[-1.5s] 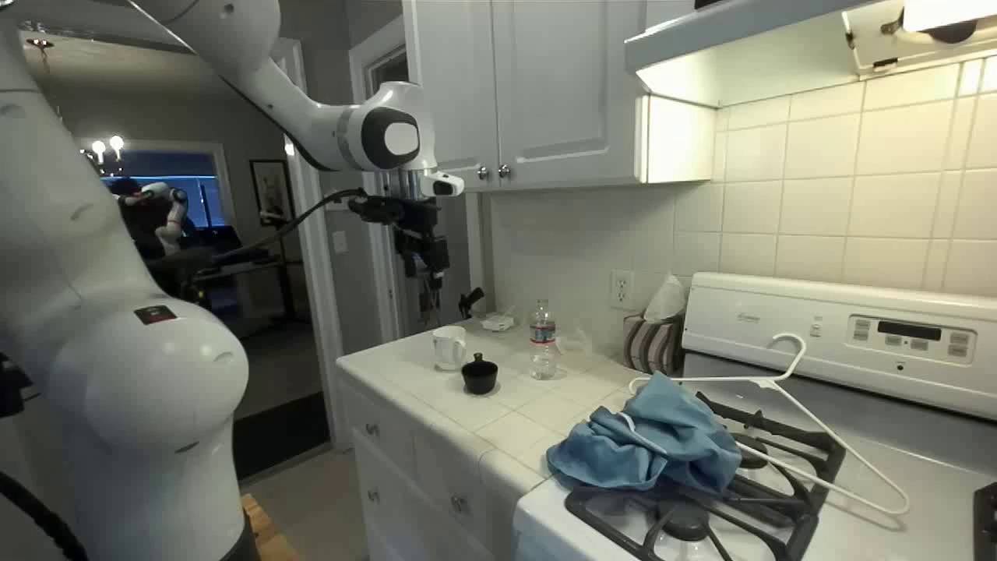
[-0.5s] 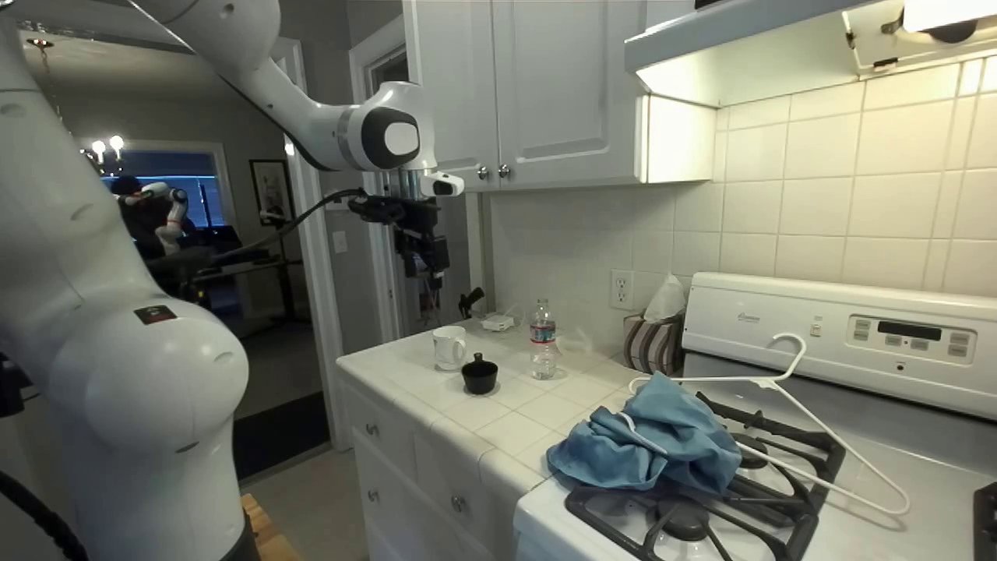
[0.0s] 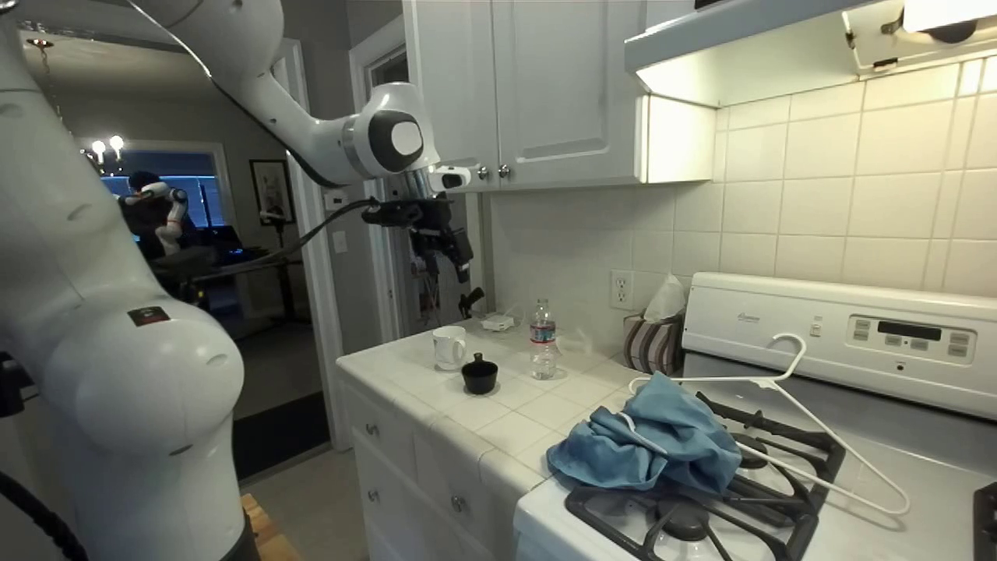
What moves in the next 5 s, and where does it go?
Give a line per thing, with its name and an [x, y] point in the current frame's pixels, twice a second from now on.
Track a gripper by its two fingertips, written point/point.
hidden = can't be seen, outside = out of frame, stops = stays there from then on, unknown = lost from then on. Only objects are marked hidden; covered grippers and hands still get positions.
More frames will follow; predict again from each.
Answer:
gripper: [463, 281]/[436, 275] [506, 282]/[476, 279] [539, 279]/[507, 275] [540, 281]/[509, 278] [540, 284]/[508, 281] [543, 266]/[512, 264] [541, 304]/[513, 305] [540, 319]/[514, 318] [545, 319]/[518, 319] [561, 323]/[532, 330] [535, 302]/[505, 312]

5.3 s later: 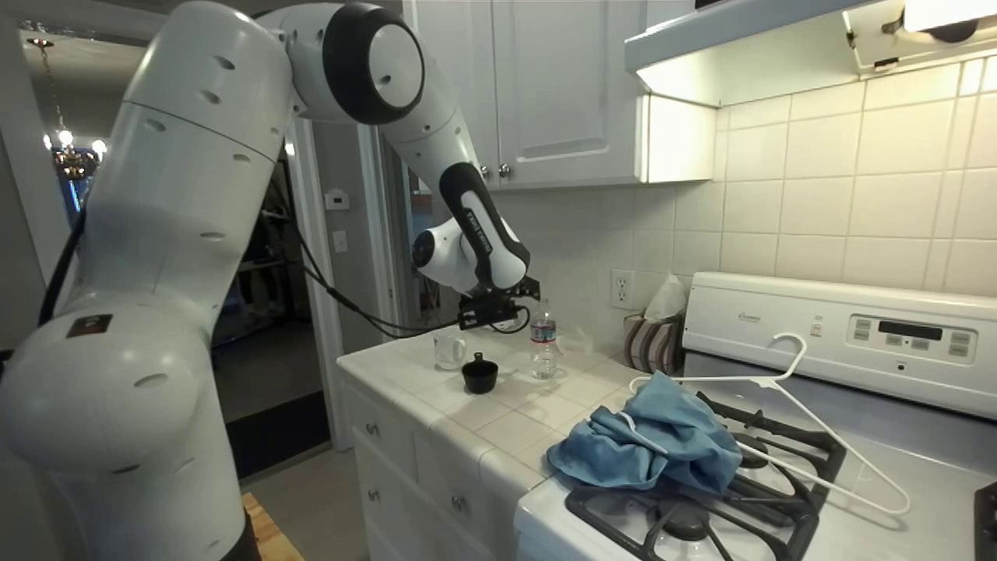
gripper: [534, 297]/[505, 305] [564, 304]/[533, 309] [563, 306]/[532, 310] [562, 298]/[530, 303] [566, 301]/[533, 306] [560, 302]/[527, 310] [561, 314]/[528, 322] stops

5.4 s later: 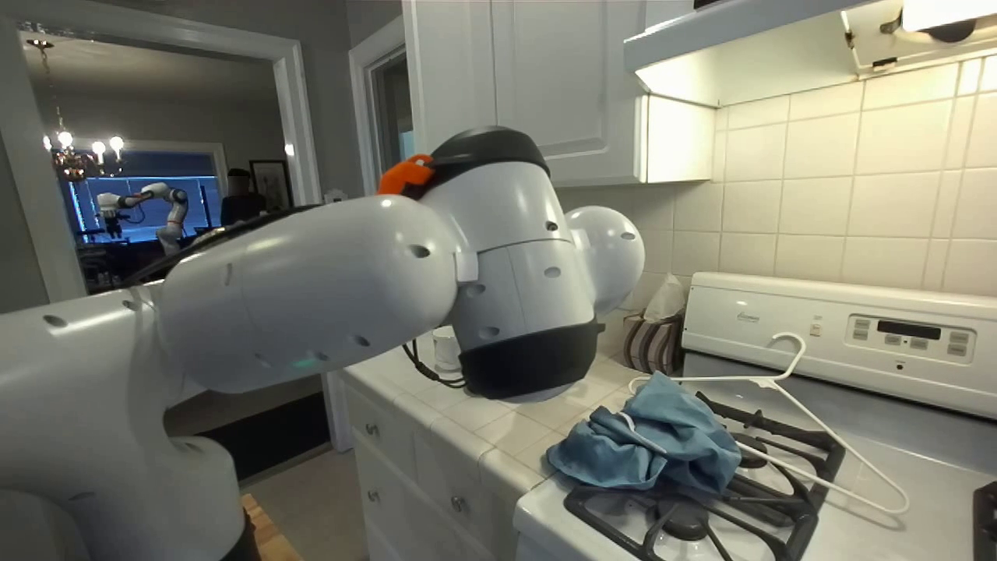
gripper: [556, 318]/[523, 328] [559, 304]/[526, 316] [560, 293]/[527, 307] [553, 296]/[521, 311] [553, 295]/[520, 310] [557, 289]/[524, 304] [548, 308]/[515, 320] [546, 304]/[513, 317] [551, 296]/[519, 309] [543, 299]/[528, 305] [551, 296]/[525, 305]

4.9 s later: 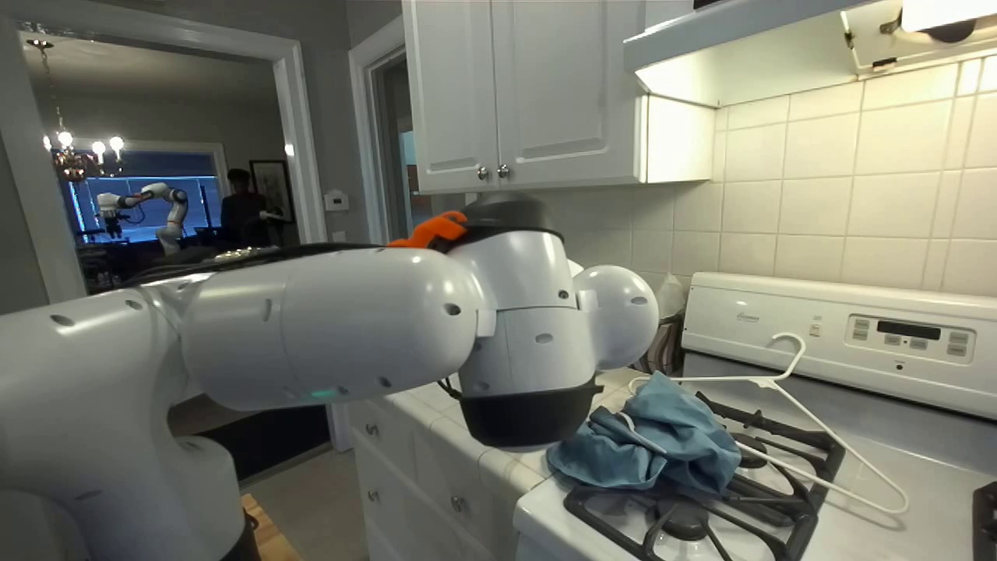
clear plastic water bottle: hidden hidden hidden hidden hidden hidden hidden [553, 335] [557, 338] [553, 350] [554, 368]
gripper: [551, 296]/[525, 305] [551, 295]/[527, 301] [553, 304]/[528, 307] [550, 303]/[527, 305] [544, 302]/[533, 304] [545, 300]/[534, 301] [541, 296]/[530, 299] [542, 294]/[530, 298] [538, 296]/[527, 301] [528, 305]/[517, 312] [522, 325]/[511, 333]

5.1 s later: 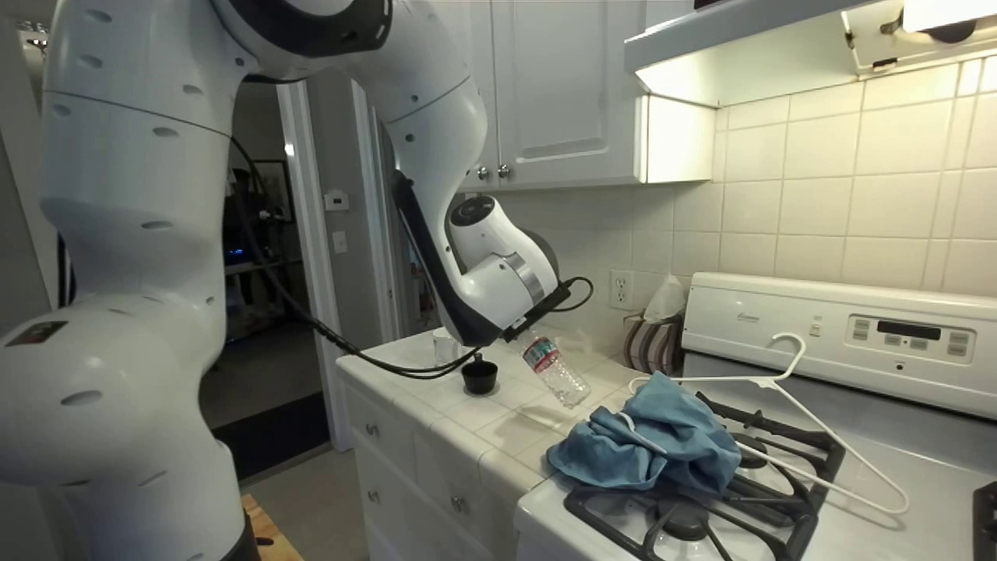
clear plastic water bottle: [555, 371] [562, 375] [562, 372] [552, 378] [542, 378] [543, 357] [544, 339] [539, 341] [535, 348] stops
gripper: [523, 328]/[512, 336] [526, 337]/[516, 346] [526, 336]/[516, 345] [516, 350]/[507, 359] [505, 353]/[497, 362] [505, 336]/[498, 345] [506, 325]/[499, 333] [501, 330]/[495, 337] [496, 339]/[490, 345] [492, 345]/[486, 351] [490, 346]/[484, 351]

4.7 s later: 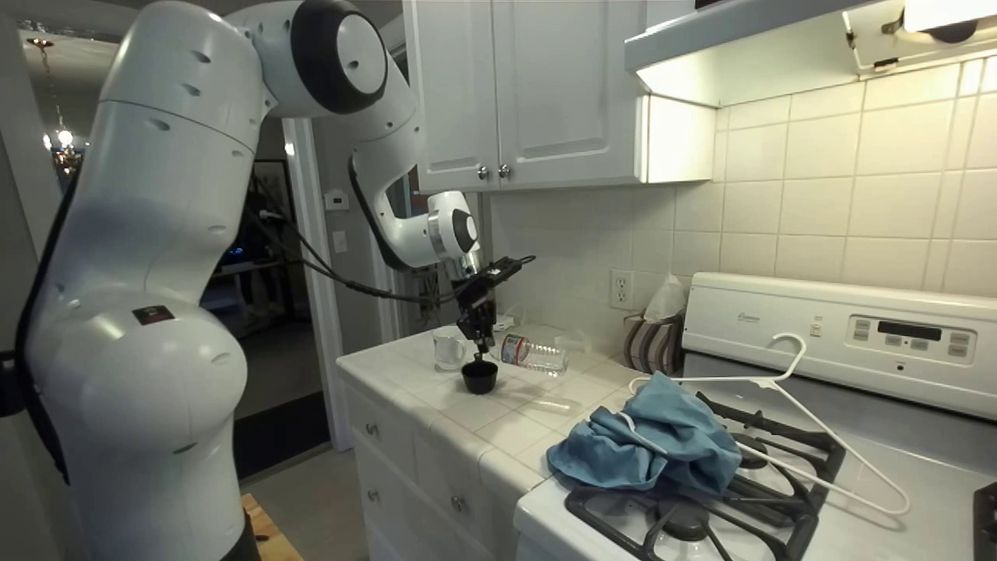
clear plastic water bottle: [531, 354] [530, 352] [531, 348] [531, 347] [531, 347] [529, 347] [528, 345] [530, 340] [531, 335] [532, 329] [535, 324]

